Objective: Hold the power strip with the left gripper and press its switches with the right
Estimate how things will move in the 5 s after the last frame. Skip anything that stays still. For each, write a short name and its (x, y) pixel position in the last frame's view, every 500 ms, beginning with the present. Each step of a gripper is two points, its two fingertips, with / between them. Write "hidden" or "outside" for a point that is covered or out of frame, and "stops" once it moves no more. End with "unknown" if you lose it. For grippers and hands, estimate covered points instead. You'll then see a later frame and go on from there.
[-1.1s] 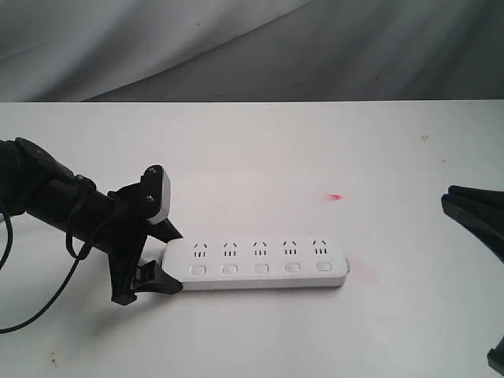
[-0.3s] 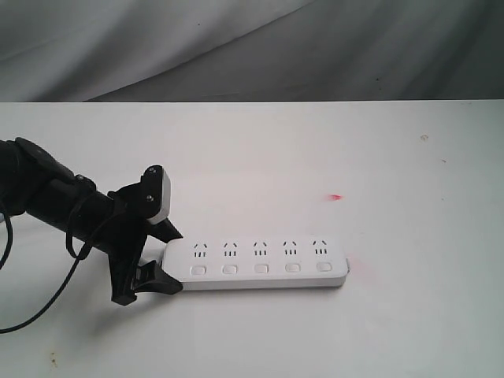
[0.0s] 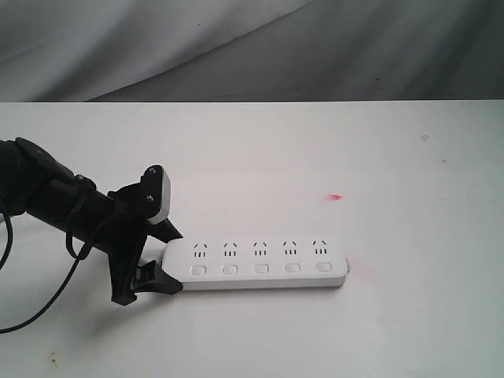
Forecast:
white power strip: (255, 263) (255, 263) (255, 263) (257, 259) (259, 253) (261, 249) stops
robot's left gripper: (181, 243)/(181, 289) (181, 243)/(181, 289) (181, 243)/(181, 289) (181, 243)/(181, 289) (181, 242)/(181, 289) (187, 233)/(193, 276) (187, 233)/(193, 276) (189, 228)/(197, 284) (149, 86)/(175, 140) (64, 126)/(64, 126) outside

